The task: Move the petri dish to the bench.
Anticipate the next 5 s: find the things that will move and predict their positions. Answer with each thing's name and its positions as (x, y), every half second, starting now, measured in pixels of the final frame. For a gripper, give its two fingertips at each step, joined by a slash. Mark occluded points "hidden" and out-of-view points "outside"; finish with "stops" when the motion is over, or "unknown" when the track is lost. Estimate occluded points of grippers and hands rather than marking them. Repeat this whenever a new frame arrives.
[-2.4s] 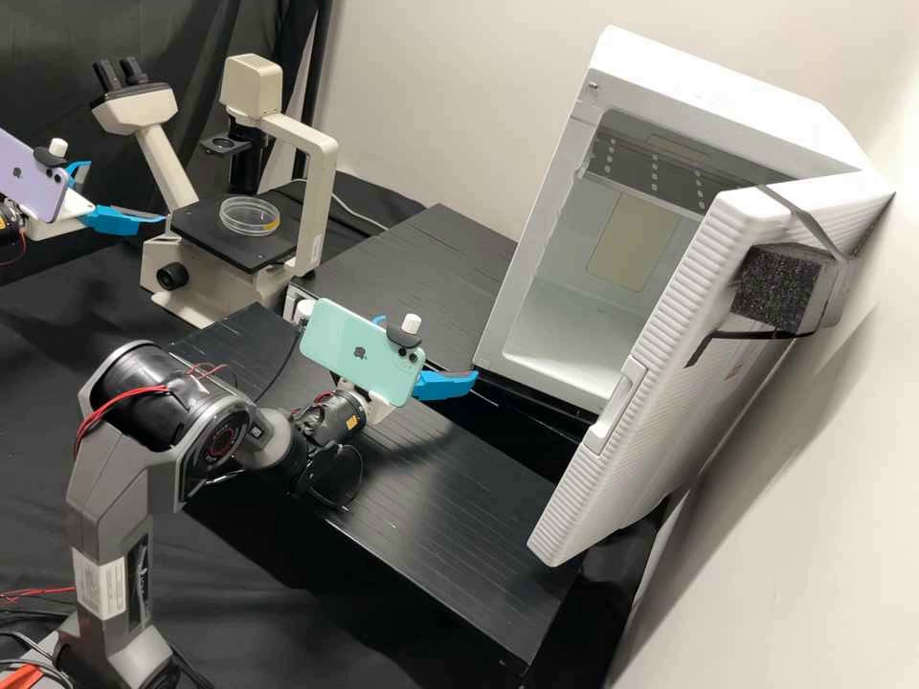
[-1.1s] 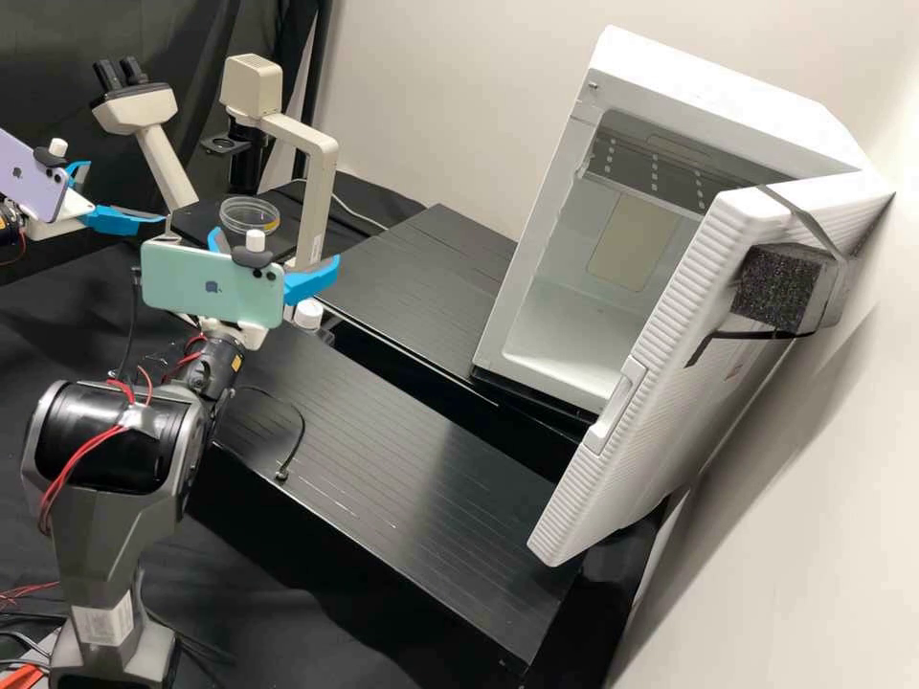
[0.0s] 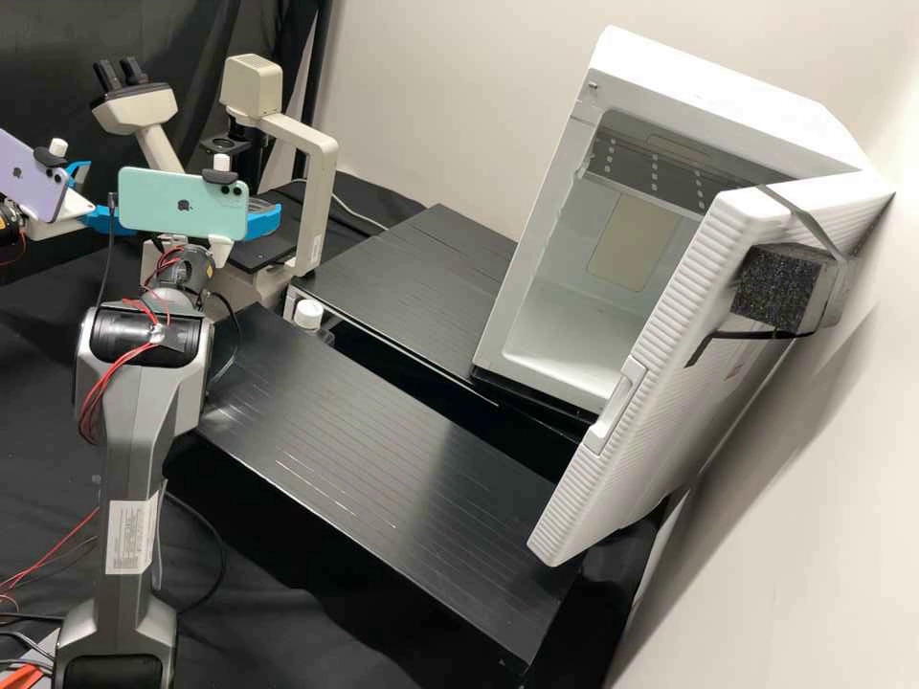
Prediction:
robot's right gripper: (286, 213)/(153, 190) (289, 214)/(164, 191) (291, 233)/(172, 207) (295, 230)/(179, 205) (292, 240)/(178, 209) (269, 235)/(205, 218) (272, 239)/(209, 222) (272, 238)/(208, 222) (270, 237)/(207, 221) (268, 224)/(199, 207) (277, 214)/(203, 198)

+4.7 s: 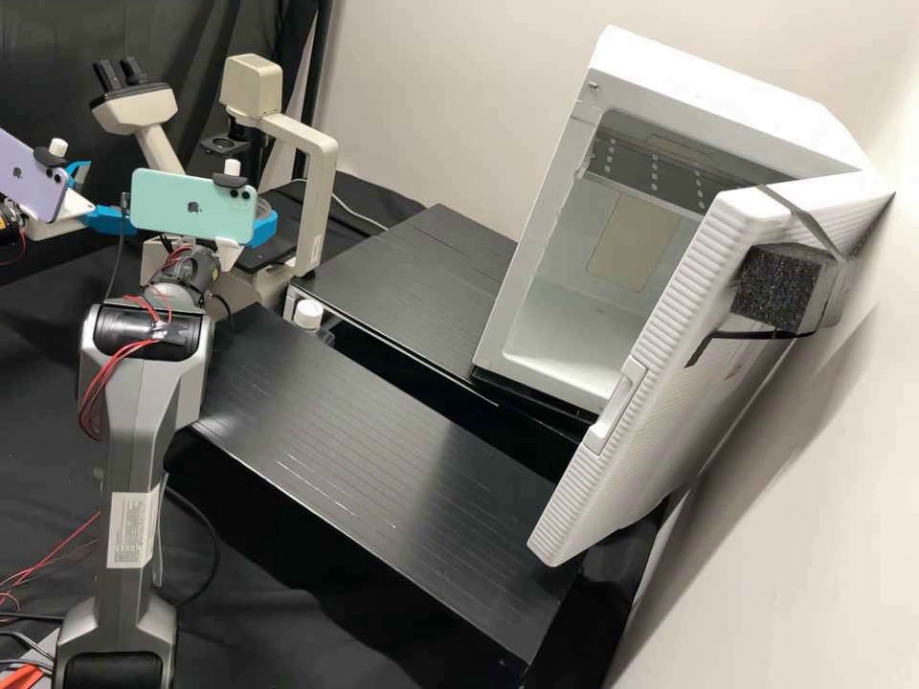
clear petri dish: (243, 214) (247, 218) (263, 251) (314, 298) (353, 341) (343, 365) (345, 406) (350, 416) (355, 423) stops
robot's right gripper: (273, 214)/(202, 199) (280, 227)/(203, 211) (297, 264)/(216, 245) (367, 334)/(293, 298) (383, 356)/(311, 316) (372, 379)/(300, 341) (374, 422)/(304, 381) (380, 439)/(313, 395) (386, 448)/(321, 404) (390, 456)/(321, 407) (400, 482)/(287, 399)

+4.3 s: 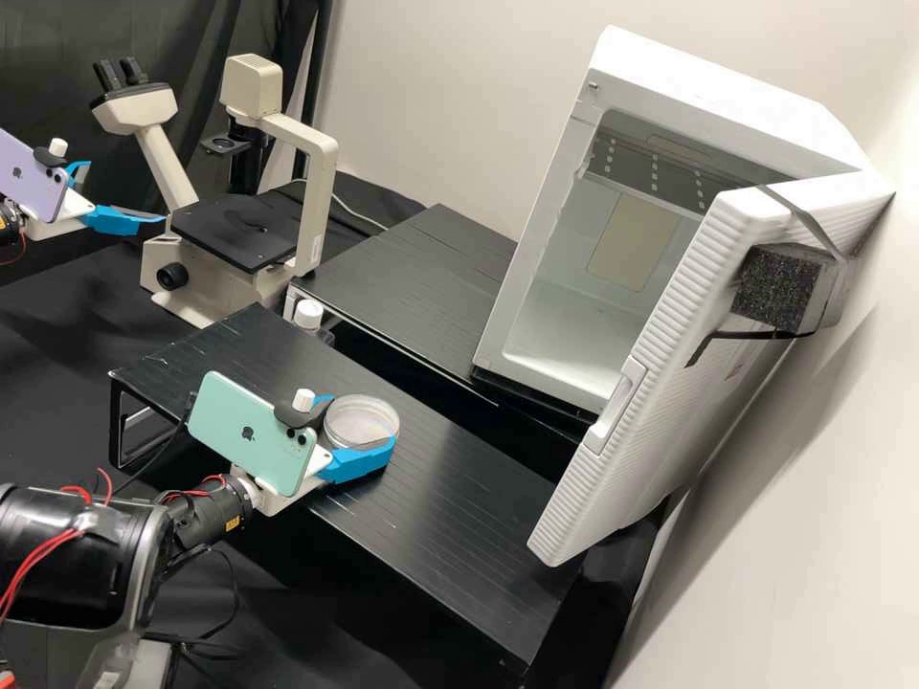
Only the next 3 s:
robot's right gripper: (389, 453)/(325, 408) (400, 480)/(286, 399) (400, 480)/(287, 395) (400, 472)/(286, 382) (408, 454)/(288, 363) (409, 457)/(291, 355) (408, 461)/(292, 357)

